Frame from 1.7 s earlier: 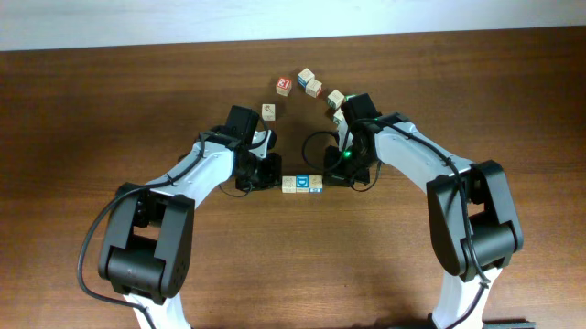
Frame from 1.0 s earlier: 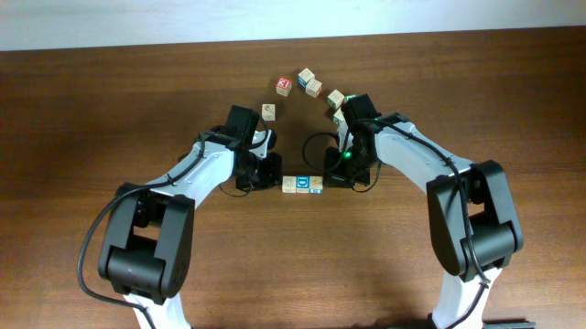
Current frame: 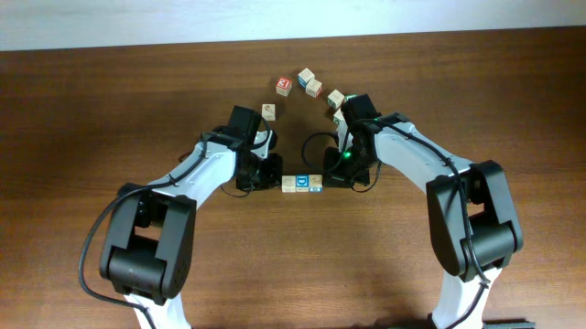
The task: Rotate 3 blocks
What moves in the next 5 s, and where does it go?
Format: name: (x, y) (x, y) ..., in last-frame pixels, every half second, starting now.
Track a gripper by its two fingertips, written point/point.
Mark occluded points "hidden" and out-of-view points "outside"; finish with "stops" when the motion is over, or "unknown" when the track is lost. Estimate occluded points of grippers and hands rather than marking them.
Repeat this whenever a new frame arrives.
blue-sided wooden block: (315, 184) (314, 183) (312, 181) (308, 178) (302, 176) (291, 174) stops
robot's left gripper: (283, 182)/(283, 182) (282, 182)/(282, 182) (280, 182)/(280, 182) (279, 182)/(279, 182) (274, 181)/(274, 181) (285, 183)/(285, 183) (278, 180)/(278, 180) (254, 143)/(254, 143) (186, 95)/(212, 92) (168, 96)/(215, 92) (168, 96)/(215, 92)
robot's right gripper: (323, 183)/(323, 183) (323, 183)/(323, 183) (319, 180)/(319, 180) (317, 179)/(317, 179) (307, 174)/(307, 174) (288, 174)/(288, 174) (288, 174)/(288, 174) (288, 155)/(290, 155) (333, 100)/(383, 93) (397, 115)/(461, 106) (434, 121)/(507, 112)

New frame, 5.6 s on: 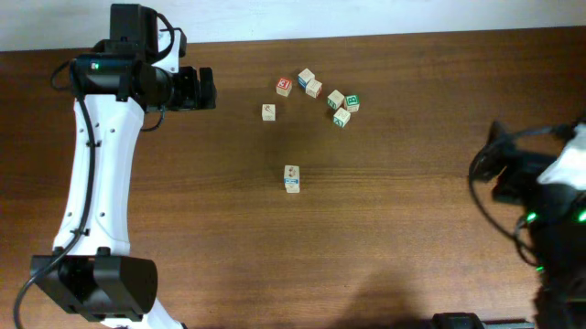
robot's left gripper: (167, 96)/(215, 92) (167, 97)/(215, 92) (167, 97)/(215, 92) (167, 97)/(215, 92) (159, 93)/(208, 91) (123, 112)/(180, 117) (136, 193)/(190, 197) (142, 205)/(195, 209) stops
robot's right gripper: (486, 133)/(554, 141) (424, 185)/(474, 182) (409, 198)/(455, 194) stops

